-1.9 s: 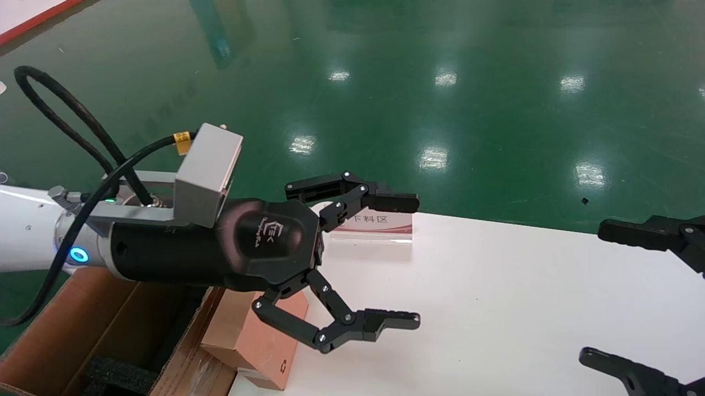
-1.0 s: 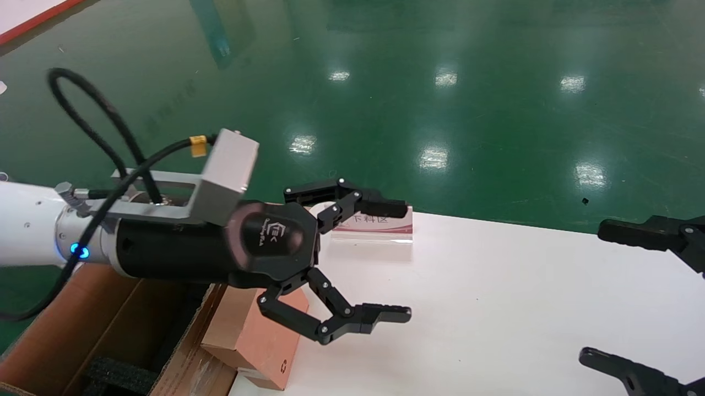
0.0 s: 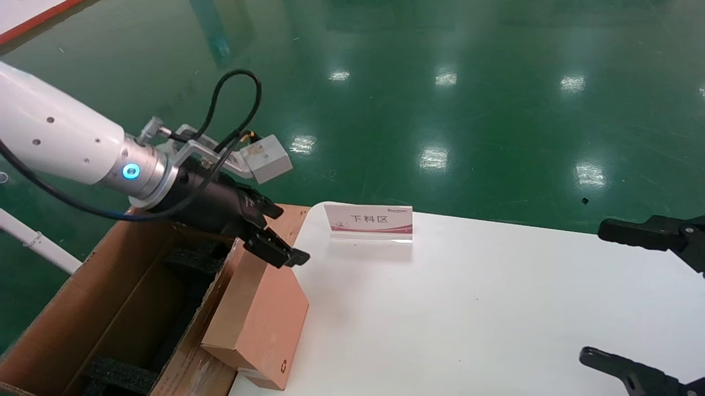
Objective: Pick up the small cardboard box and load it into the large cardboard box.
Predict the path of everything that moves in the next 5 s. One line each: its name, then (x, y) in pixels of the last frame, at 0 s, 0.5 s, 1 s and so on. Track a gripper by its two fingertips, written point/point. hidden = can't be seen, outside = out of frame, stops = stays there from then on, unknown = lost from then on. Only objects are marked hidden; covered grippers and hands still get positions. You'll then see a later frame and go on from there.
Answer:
small cardboard box: (257, 315) (257, 315) (257, 315) (257, 315) (257, 315) (257, 315) (257, 315) (257, 315) (257, 315) (257, 316) (279, 275)
robot's left gripper: (313, 265)/(298, 224) (290, 265)/(270, 227) (276, 288)/(254, 251) (270, 311)/(247, 275) (265, 319)/(242, 281) (265, 320)/(243, 282) (267, 328)/(244, 290) (268, 332)/(246, 295) (268, 332)/(247, 295) (268, 329)/(250, 299) (277, 284)/(267, 269)
robot's right gripper: (674, 374)/(684, 253) (674, 374)/(684, 253) (674, 374)/(684, 253) (674, 374)/(684, 253) (674, 374)/(684, 253) (674, 374)/(684, 252) (674, 374)/(684, 252) (674, 373)/(684, 252) (674, 372)/(683, 252) (662, 356)/(672, 259) (648, 326)/(655, 276)

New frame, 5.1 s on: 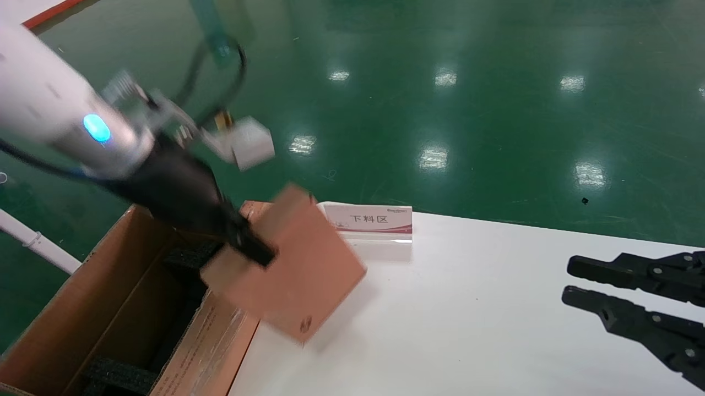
small cardboard box: (284, 264) (195, 107) (151, 172) (106, 236) (62, 301) (72, 297) (72, 302) (64, 302) (68, 293) (77, 288) (86, 286)
robot's left gripper: (276, 259)/(267, 246) (206, 132)/(198, 120) (134, 183)/(126, 172) (82, 287)/(74, 278) (54, 289)/(44, 281) (69, 290)/(59, 283) (75, 297)/(65, 291) (67, 295)/(56, 289) (73, 286)/(62, 279) (82, 279)/(72, 273) (93, 277)/(83, 271)
robot's right gripper: (647, 320)/(652, 280) (645, 304)/(647, 294) (645, 301)/(646, 296) (645, 306)/(647, 291) (649, 328)/(656, 274) (664, 358)/(673, 258) (674, 372)/(684, 252) stops

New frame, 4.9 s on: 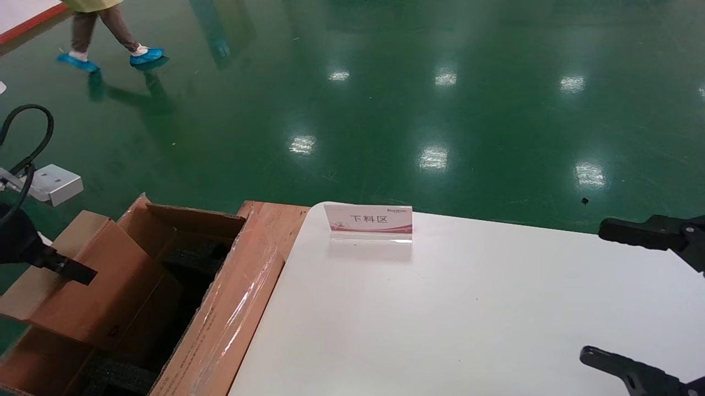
small cardboard box: (85, 285) (89, 289) (92, 296) (95, 304) (96, 310) (110, 314) (156, 335) stops
robot's left gripper: (92, 277)/(81, 271) (95, 279)/(85, 273) (98, 288)/(88, 282) (98, 300)/(88, 295) (96, 308)/(87, 303) (97, 311)/(82, 302) (116, 301)/(90, 283) (197, 223)/(172, 192) (260, 192)/(237, 154) (328, 230)/(314, 185) (390, 277)/(384, 219)

